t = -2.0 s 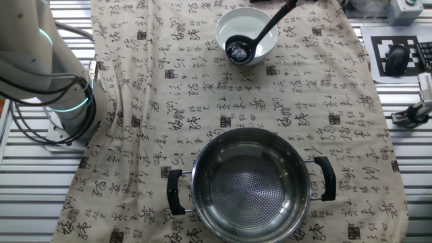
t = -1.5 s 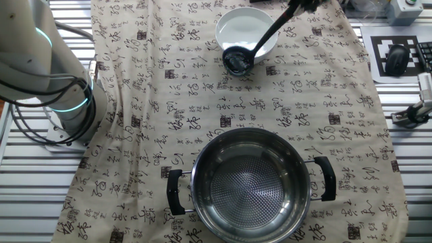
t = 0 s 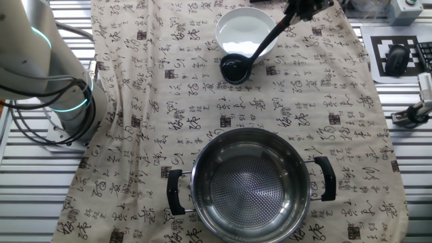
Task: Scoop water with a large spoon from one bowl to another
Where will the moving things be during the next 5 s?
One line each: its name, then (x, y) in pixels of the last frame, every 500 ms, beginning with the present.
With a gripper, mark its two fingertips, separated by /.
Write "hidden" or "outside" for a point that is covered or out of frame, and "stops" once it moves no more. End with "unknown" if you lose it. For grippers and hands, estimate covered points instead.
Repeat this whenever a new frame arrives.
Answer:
black ladle: (259, 51) (260, 51) (259, 52) (259, 54) (258, 61) (258, 69) (258, 72) (258, 72) (258, 72) (258, 76) (258, 97)
gripper: (287, 15)/(291, 22) (287, 15)/(291, 22) (288, 15)/(292, 22) (287, 18)/(291, 25) (287, 25)/(291, 32) (286, 35)/(291, 42) (287, 38)/(291, 46) (286, 39)/(291, 46) (287, 38)/(291, 46) (286, 39)/(291, 47) (284, 56)/(289, 64)

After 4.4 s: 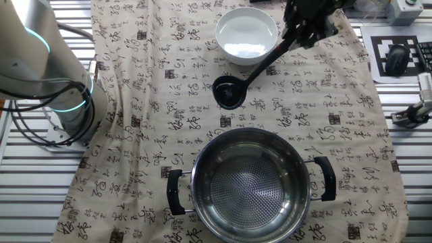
black ladle: (258, 72) (258, 93) (259, 113) (259, 115) (259, 116) (260, 125) (263, 139) (263, 140) (263, 148) (263, 161) (263, 162)
gripper: (286, 39)/(291, 47) (284, 56)/(289, 64) (284, 83)/(290, 91) (284, 89)/(290, 96) (284, 88)/(290, 96) (285, 97)/(291, 105) (288, 114)/(294, 122) (288, 114)/(294, 122) (287, 123)/(293, 131) (286, 135)/(292, 143) (286, 135)/(292, 143)

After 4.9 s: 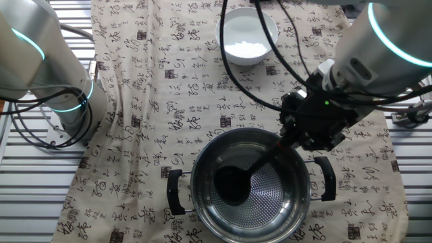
gripper: (285, 135)/(292, 143) (285, 138)/(291, 146) (283, 145)/(290, 152) (281, 146)/(286, 153) (280, 145)/(287, 153) (279, 140)/(291, 155) (288, 119)/(293, 127) (297, 104)/(297, 104) (297, 101)/(297, 101) (304, 102)/(304, 102) (304, 104)/(304, 104)

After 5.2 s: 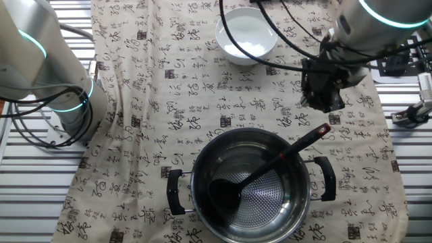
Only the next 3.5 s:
gripper: (305, 103)/(305, 103) (306, 102)/(306, 102) (320, 106)/(320, 106) (321, 108)/(321, 108) (321, 108)/(321, 108) (321, 106)/(321, 106) (329, 110)/(329, 110) (331, 110)/(331, 110)

